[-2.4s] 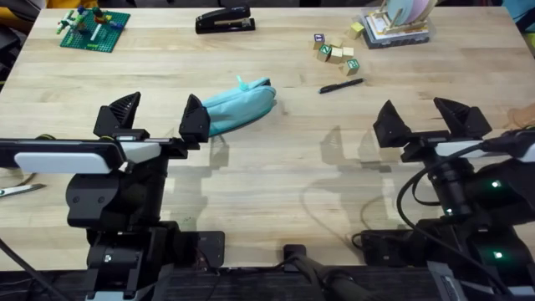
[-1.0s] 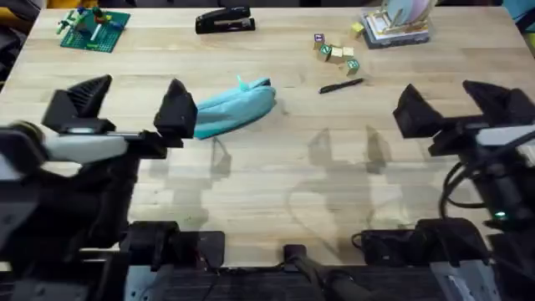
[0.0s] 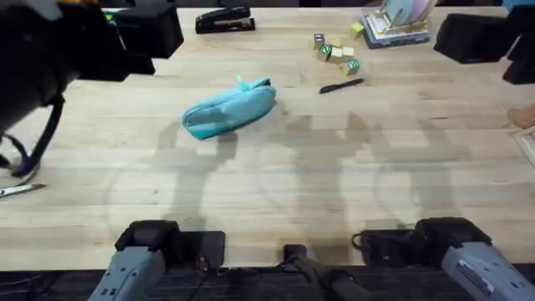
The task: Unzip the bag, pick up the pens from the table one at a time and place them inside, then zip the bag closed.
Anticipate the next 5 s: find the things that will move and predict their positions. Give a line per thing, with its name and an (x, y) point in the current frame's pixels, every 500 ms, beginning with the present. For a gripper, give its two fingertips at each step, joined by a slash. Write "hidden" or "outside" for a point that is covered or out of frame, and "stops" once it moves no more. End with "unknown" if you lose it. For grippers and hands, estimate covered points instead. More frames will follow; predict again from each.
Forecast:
robot's left gripper: (92, 12)/(162, 14) (126, 45)/(183, 68) (146, 71)/(181, 108) (164, 90)/(190, 116) (182, 102)/(203, 122) (189, 100)/(208, 119) (189, 100)/(208, 119) (198, 109)/(198, 109) stops
robot's right gripper: (449, 24)/(516, 22) (448, 25)/(515, 23) (448, 25)/(515, 23) (448, 25)/(515, 23) (448, 25)/(515, 23) (448, 25)/(515, 23) (448, 25)/(515, 23) (448, 25)/(517, 20) (417, 28)/(475, 21) (311, 44)/(354, 24) (246, 50)/(288, 28)

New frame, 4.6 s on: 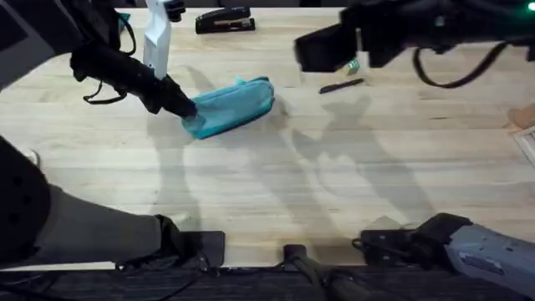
robot's right gripper: (297, 47)/(339, 25) (239, 56)/(280, 34) (228, 64)/(267, 47) (214, 70)/(249, 59) (217, 81)/(251, 75) (227, 89)/(253, 84) (239, 85)/(242, 85) (240, 84)/(240, 84) (238, 72)/(238, 72) (236, 75)/(236, 75) (211, 83)/(211, 83)

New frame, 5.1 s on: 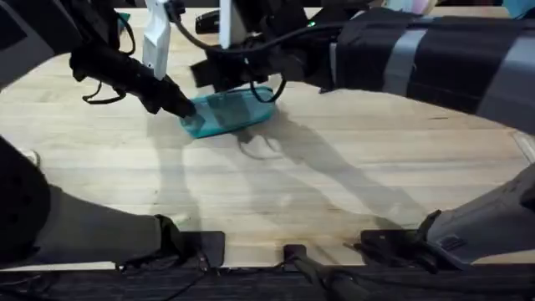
robot's right gripper: (200, 79)/(200, 79) (198, 85)/(198, 85) (221, 65)/(221, 65) (226, 66)/(274, 56) (237, 69)/(287, 62) (229, 75)/(282, 68) (225, 79)/(276, 82) (214, 95)/(260, 99) (205, 98)/(248, 101) (205, 102)/(243, 105) (218, 94)/(237, 96)

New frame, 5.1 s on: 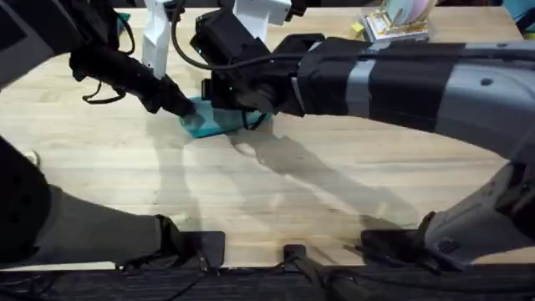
robot's left gripper: (197, 109)/(197, 109) (197, 109)/(197, 109) (197, 109)/(197, 109) (197, 109)/(197, 109) (196, 110)/(196, 110) (195, 110)/(195, 110) (194, 111)/(194, 111) (194, 110)/(194, 110) (187, 102)/(203, 118) (185, 101)/(205, 121) (180, 97)/(193, 122)
robot's right gripper: (221, 94)/(236, 95) (227, 96)/(228, 96) (226, 94)/(227, 94) (219, 89)/(220, 89) (205, 95)/(205, 95) (194, 100)/(194, 100) (189, 101)/(225, 86) (196, 106)/(233, 84) (201, 102)/(236, 75) (210, 101)/(245, 76) (218, 89)/(250, 58)

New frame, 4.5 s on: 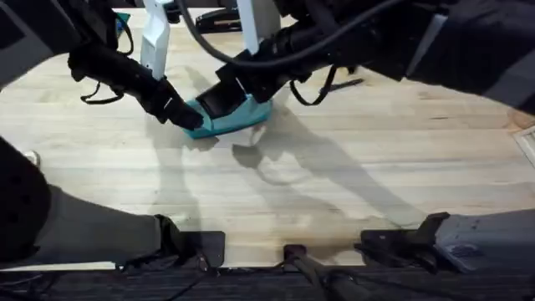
robot's left gripper: (185, 101)/(205, 121) (180, 97)/(193, 122) (170, 74)/(180, 111) (153, 60)/(170, 114) (160, 96)/(184, 148) stops
robot's right gripper: (210, 101)/(245, 76) (218, 89)/(250, 58) (229, 60)/(262, 29) (225, 64)/(256, 31) (221, 55)/(250, 15) (219, 13)/(221, 10) (220, 38)/(220, 38) (225, 74)/(225, 74) (222, 90)/(222, 90) (221, 94)/(221, 94) (222, 104)/(222, 104)

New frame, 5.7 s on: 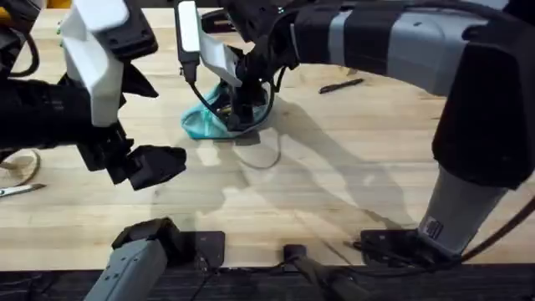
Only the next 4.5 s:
robot's right gripper: (225, 123)/(221, 88) (227, 124)/(225, 89) (230, 109)/(230, 65) (262, 58)/(291, 39) (308, 28)/(347, 32) (341, 12)/(377, 38) (347, 16)/(380, 45) (346, 40)/(376, 66) (335, 66)/(364, 86) (333, 77)/(360, 95)

